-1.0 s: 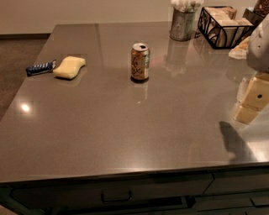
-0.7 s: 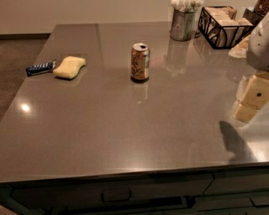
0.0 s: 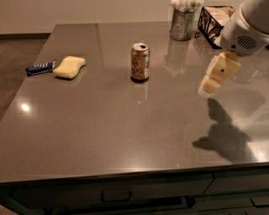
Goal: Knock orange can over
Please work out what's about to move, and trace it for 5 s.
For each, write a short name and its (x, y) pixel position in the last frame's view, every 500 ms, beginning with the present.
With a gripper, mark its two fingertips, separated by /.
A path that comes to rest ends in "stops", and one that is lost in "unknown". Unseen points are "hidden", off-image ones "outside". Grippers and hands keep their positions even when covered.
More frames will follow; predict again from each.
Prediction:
orange soda can: (140, 63) (140, 63) (140, 63) (140, 63) (140, 63) (140, 62) (139, 61) (139, 59) (140, 56) (143, 61) (145, 68)
robot gripper: (203, 94)/(209, 76) (183, 81)/(191, 66) (162, 72)/(173, 58) (146, 71)/(158, 56) (137, 70)/(149, 55) (135, 67)/(145, 56) (133, 65)/(141, 56) (132, 62)/(138, 55) (133, 59)/(138, 52) (137, 64)/(142, 56) (138, 73)/(142, 64)

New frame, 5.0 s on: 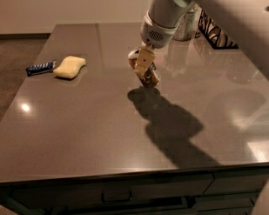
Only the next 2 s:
orange soda can: (145, 68) (145, 75) (143, 78) (141, 79) (138, 81)
robot gripper: (138, 73)/(142, 64) (140, 81)/(142, 71) (139, 85)/(141, 74) (137, 86)/(140, 76) (135, 88)/(138, 78)

